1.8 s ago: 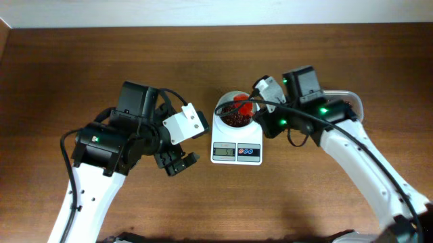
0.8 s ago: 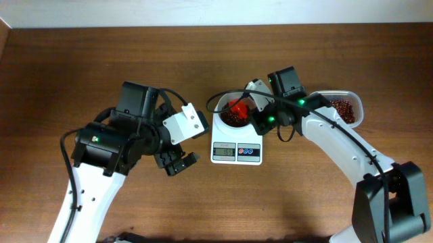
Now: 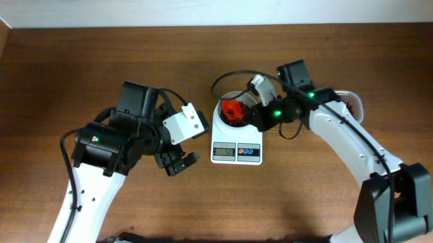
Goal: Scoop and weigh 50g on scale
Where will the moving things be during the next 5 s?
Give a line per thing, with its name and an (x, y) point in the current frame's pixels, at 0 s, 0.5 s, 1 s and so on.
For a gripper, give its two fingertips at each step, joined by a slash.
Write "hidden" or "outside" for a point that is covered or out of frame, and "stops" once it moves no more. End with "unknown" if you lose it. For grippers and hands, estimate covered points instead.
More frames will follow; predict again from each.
red measuring scoop: (241, 113) (268, 107) (295, 100) (356, 111) (345, 121) (334, 130) (323, 139) (310, 158) (310, 167) (308, 173) (305, 177)
robot's right gripper: (246, 118)/(246, 118) (249, 115)/(249, 115) (287, 108)/(287, 108) (351, 118)/(352, 118) (348, 111)/(349, 111) (324, 112)/(324, 112) (321, 149)/(321, 149) (294, 172)/(294, 172) (318, 169)/(318, 169) (314, 174)/(318, 180) (309, 162)/(324, 180)

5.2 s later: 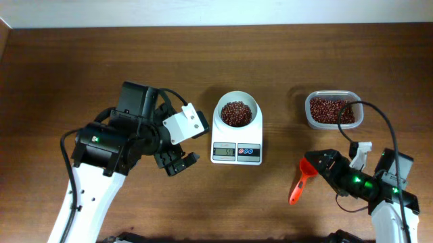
robot's right gripper: (308, 153)/(321, 168) (306, 155)/(318, 171) (306, 163)/(321, 179) (294, 161)/(321, 164) (298, 165)/(328, 162) (301, 169)/(333, 163) (301, 155)/(333, 148) (301, 151)/(334, 145) (309, 147)/(344, 143) (318, 146)/(354, 146) (318, 147)/(355, 146)

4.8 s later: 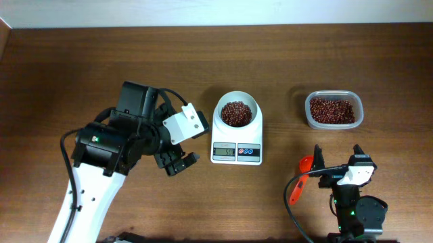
robot's left gripper: (182, 122)/(198, 157) (182, 122)/(198, 157) (182, 122)/(198, 157) (182, 122)/(198, 158) (150, 166)/(178, 203) (148, 154)/(183, 176) (130, 146)/(166, 151) (114, 149)/(151, 148) stops

